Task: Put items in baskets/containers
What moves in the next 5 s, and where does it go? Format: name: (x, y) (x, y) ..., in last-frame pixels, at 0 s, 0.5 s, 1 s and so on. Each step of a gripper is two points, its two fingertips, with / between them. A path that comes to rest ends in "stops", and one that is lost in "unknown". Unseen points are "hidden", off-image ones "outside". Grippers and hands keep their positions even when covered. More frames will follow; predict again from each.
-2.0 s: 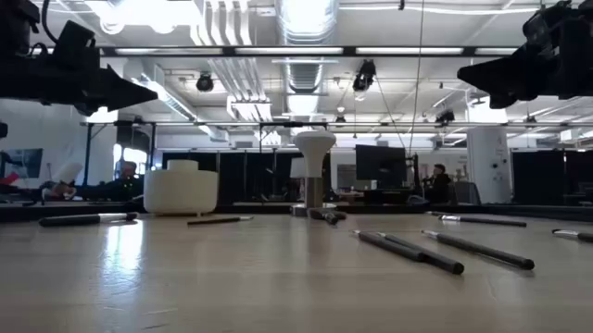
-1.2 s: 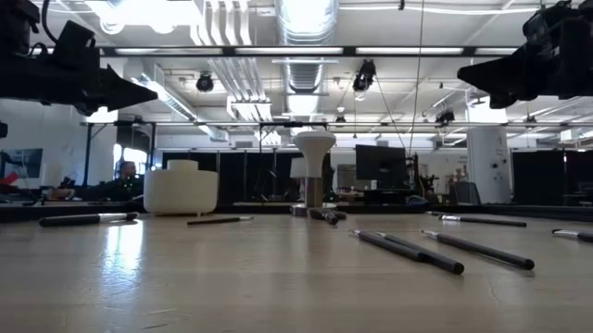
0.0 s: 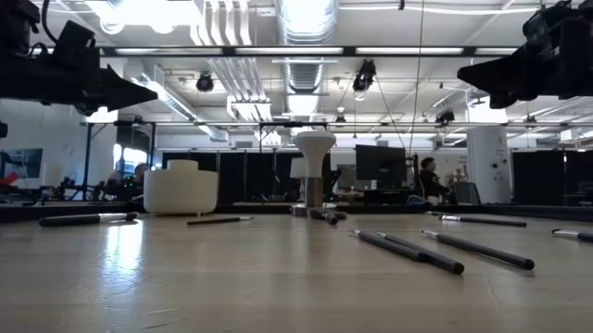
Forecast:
robot's left gripper: (155, 106)/(155, 106) (155, 106)/(155, 106) (155, 104)/(155, 104) (156, 100)/(156, 100) (156, 94)/(156, 94) (158, 97)/(158, 97) (160, 104)/(160, 104) (160, 110)/(160, 110) (161, 114)/(161, 114) stops
robot's right gripper: (459, 75)/(459, 76) (459, 74)/(459, 75) (463, 42)/(463, 43) (448, 78)/(448, 78) (437, 96)/(438, 97) (440, 127)/(441, 128) (438, 155)/(445, 157) (434, 187)/(444, 189) (434, 217)/(444, 217) (434, 224)/(438, 224) (431, 221)/(433, 220)

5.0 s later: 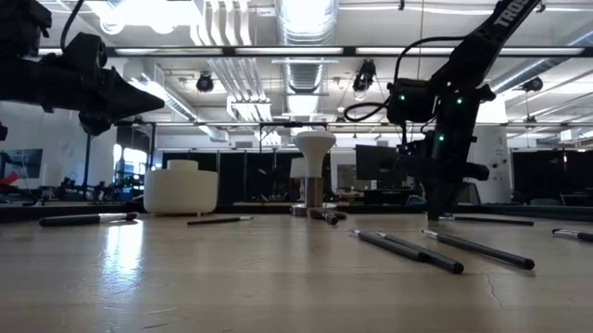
thin black makeup brush: (485, 220) (455, 196) (400, 171) (352, 141) (307, 109) (263, 78) (245, 79) (233, 90) (191, 122) (171, 135) (167, 149)
robot's left gripper: (161, 115)/(161, 115) (161, 117)/(161, 117) (162, 127)/(163, 124) (180, 88)/(179, 75) (216, 72)/(217, 59) (257, 51)/(257, 39) (265, 39)/(265, 34) (244, 68)/(244, 67) (196, 105)/(196, 105) (176, 121)/(176, 121) (170, 139)/(171, 139)
robot's right gripper: (431, 221)/(433, 220) (409, 182)/(409, 182) (363, 144)/(363, 144) (318, 78)/(318, 79) (281, 36)/(281, 37) (256, 18)/(256, 19) (254, 15)/(254, 16) (264, 34)/(265, 39) (283, 77)/(283, 77) (291, 83)/(291, 83) (291, 80)/(291, 80)

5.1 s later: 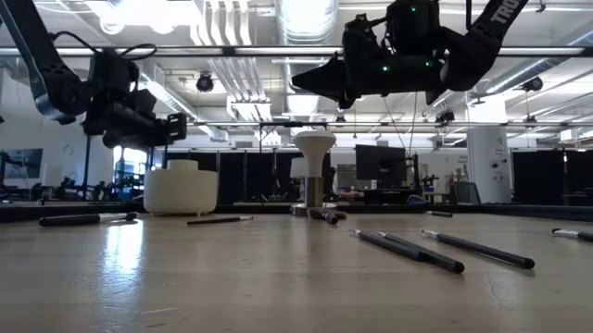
thin black makeup brush: (166, 152) (165, 160) (163, 169) hidden hidden hidden hidden hidden hidden hidden hidden
black makeup brush with silver ferrule: (586, 237) (586, 237) (586, 237) (586, 237) (586, 237) (586, 237) (586, 237) (586, 237) (586, 237) (587, 237) (570, 229)
robot's left gripper: (170, 143)/(171, 143) (168, 153)/(170, 153) (168, 157)/(170, 157) (172, 145)/(178, 144) (194, 109)/(194, 109) (205, 99)/(205, 99) (208, 127)/(208, 127) (213, 148)/(213, 148) (217, 159)/(217, 159) (219, 159)/(219, 159) (233, 138)/(233, 138)
robot's right gripper: (291, 80)/(291, 80) (291, 80)/(291, 80) (291, 80)/(291, 80) (292, 80)/(292, 80) (340, 105)/(340, 105) (393, 156)/(393, 156) (391, 184)/(391, 184) (411, 215)/(417, 216) (495, 200)/(511, 206) (557, 235)/(576, 237) (534, 236)/(537, 236)

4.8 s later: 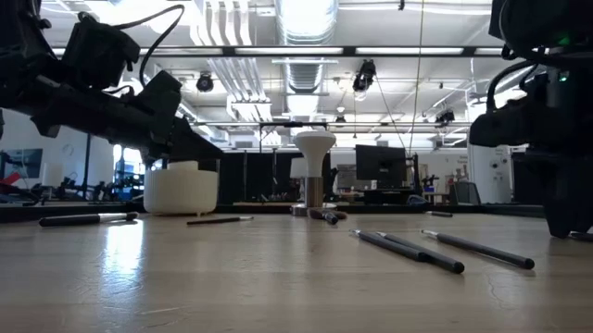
black makeup brush with silver ferrule: (587, 237) (543, 218) (399, 146) (349, 75) (309, 19) (300, 24) (238, 63) (184, 112) (168, 149) hidden hidden
robot's left gripper: (222, 154)/(222, 154) (241, 128)/(241, 128) (248, 99)/(247, 97) (274, 21)/(270, 7) (304, 4)/outside outside (248, 53)/(249, 53) (185, 107)/(186, 107) (177, 145)/(177, 145) (171, 156)/(176, 156) (179, 147)/(180, 146)
robot's right gripper: (554, 245)/(564, 245) (484, 204)/(484, 204) (358, 106)/(358, 106) outside outside outside outside (320, 0)/(320, 0) outside outside (331, 38)/(331, 38)

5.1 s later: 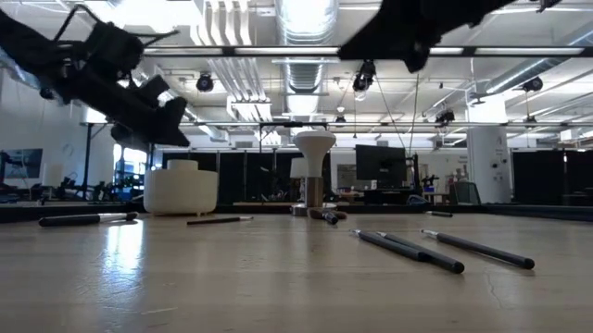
slim black makeup brush: (390, 245) (390, 245) (390, 245) (390, 245) (388, 244) (415, 238) (330, 177) (181, 222) (173, 235) stops
fine-tipped black makeup brush: (420, 253) (420, 253) (420, 253) (421, 252) (428, 252) (485, 245) (498, 245) stops
long black makeup brush: (479, 249) (479, 249) (479, 249) (479, 249) (479, 249) (500, 245) stops
robot's left gripper: (188, 142)/(188, 142) (186, 107)/(186, 107) (180, 113)/(180, 113) (183, 123)/(183, 123) (185, 120)/(185, 120) (185, 121)/(185, 121) (196, 118)/(196, 115) (254, 91)/(252, 83) (230, 174)/(227, 173) (242, 227)/(237, 232) (233, 246)/(232, 246)
robot's right gripper: (341, 58)/(341, 58) (383, 134)/(383, 134) (364, 191)/(369, 195) (350, 221)/(357, 221) (329, 241)/(332, 240) (322, 222)/(322, 222) (277, 111)/(277, 111) (270, 31)/(270, 31) (296, 67)/(296, 67) (306, 55)/(306, 55) (308, 59)/(308, 59)

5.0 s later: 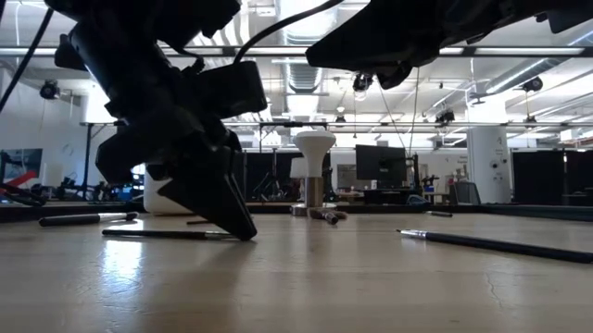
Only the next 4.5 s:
slim black makeup brush: (175, 235) (189, 197) (244, 122) (266, 76) (274, 51) (276, 40) (286, 44) (291, 46) (280, 47) (264, 49)
robot's left gripper: (233, 246)/(232, 246) (259, 153)/(259, 153) (292, 43)/(292, 43) (294, 7)/(294, 7) outside outside outside (297, 9)/outside (304, 3)/(304, 2) (246, 33)/(247, 32)
robot's right gripper: (308, 59)/(308, 59) (315, 75)/(315, 75) (305, 105)/(305, 105) (287, 74)/(292, 83) (267, 26)/(271, 39) (267, 32)/(268, 33) (283, 37)/(283, 38) (282, 34)/(282, 34) (282, 35)/(283, 37) (286, 54)/(291, 61)

